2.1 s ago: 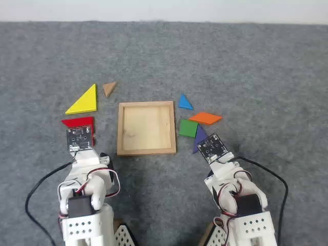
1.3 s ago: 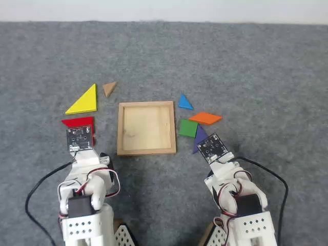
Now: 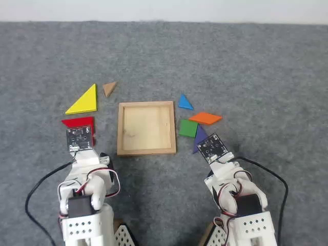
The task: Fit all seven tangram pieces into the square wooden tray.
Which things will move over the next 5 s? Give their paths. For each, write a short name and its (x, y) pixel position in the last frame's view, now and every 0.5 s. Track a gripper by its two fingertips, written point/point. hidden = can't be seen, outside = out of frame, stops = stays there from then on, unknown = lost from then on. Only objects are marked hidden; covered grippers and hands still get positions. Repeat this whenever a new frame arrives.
left gripper: (104, 155)/(99, 156) (92, 150)/(87, 152) (76, 134)/(67, 137) (86, 125)/(65, 135) (88, 119)/(64, 133) (97, 118)/(73, 133) (98, 115)/(69, 126) (99, 106)/(71, 106) (102, 110)/(75, 108) (97, 115)/(76, 120) (89, 124)/(78, 128)

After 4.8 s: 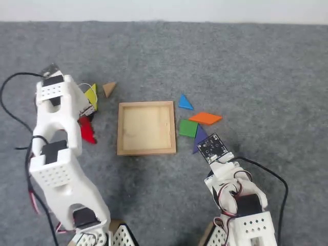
large red triangle: (82, 128) (78, 135) (74, 141) (70, 144) (71, 144) (73, 143) (77, 145) (77, 145) (72, 145) (67, 146) (66, 146)
left gripper: (91, 120)/(79, 125) (87, 130)/(77, 133) (80, 144)/(72, 144) (67, 159)/(60, 157) (66, 143)/(60, 143) (65, 127)/(59, 130) (93, 125)/(86, 126) (99, 135)/(92, 134) (80, 150)/(73, 149) (60, 165)/(54, 165) (51, 157)/(45, 158)

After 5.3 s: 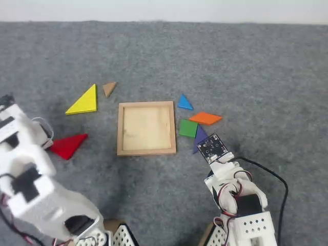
large red triangle: (66, 146) (68, 142) (80, 139) stops
left gripper: (47, 149)/(42, 151) (51, 135)/(46, 137) (75, 121)/(69, 124) (78, 129)/(63, 135) (81, 138)/(60, 146) (80, 138)/(58, 146) (79, 138)/(57, 147) (91, 136)/(66, 147) (91, 137)/(66, 148) stops

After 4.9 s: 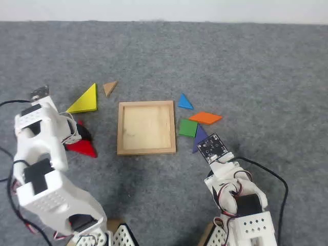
large red triangle: (81, 142) (81, 142) (82, 142) (88, 140) (94, 141) (94, 141) (92, 142) (90, 142) (87, 142) (83, 141) (74, 138)
left gripper: (91, 140)/(66, 149) (90, 140)/(65, 148) (89, 139)/(66, 147) (85, 137)/(75, 142) (104, 135)/(93, 138) (93, 135)/(78, 143) (100, 143)/(79, 152) (101, 147)/(78, 154) (98, 148)/(72, 151) (94, 150)/(68, 148) (82, 151)/(58, 138)

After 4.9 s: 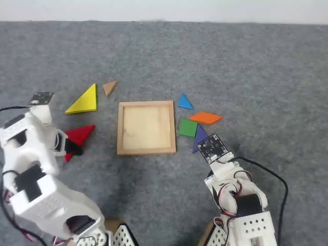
large red triangle: (74, 139) (72, 133) (70, 130) (69, 130) (68, 131) (67, 134) (65, 132) (66, 131) stops
left gripper: (82, 153)/(58, 140) (83, 140)/(59, 129) (83, 134)/(59, 125) (81, 133)/(57, 126) (80, 135)/(55, 128) (78, 140)/(54, 131) (77, 138)/(53, 129) (77, 138)/(54, 126) (77, 137)/(54, 125) stops

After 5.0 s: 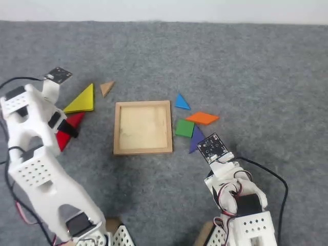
large red triangle: (66, 129) (66, 129) (66, 129) (66, 129) (67, 132) (67, 140) (78, 147) (106, 137) (127, 128) (126, 119) (126, 120)
left gripper: (77, 136)/(54, 122) (77, 136)/(54, 122) (77, 136)/(54, 122) (77, 136)/(54, 123) (77, 139)/(55, 125) (78, 146)/(55, 133) (89, 153)/(66, 140) (116, 144)/(95, 129) (131, 138)/(119, 117) (124, 131)/(121, 107) (124, 132)/(121, 108)

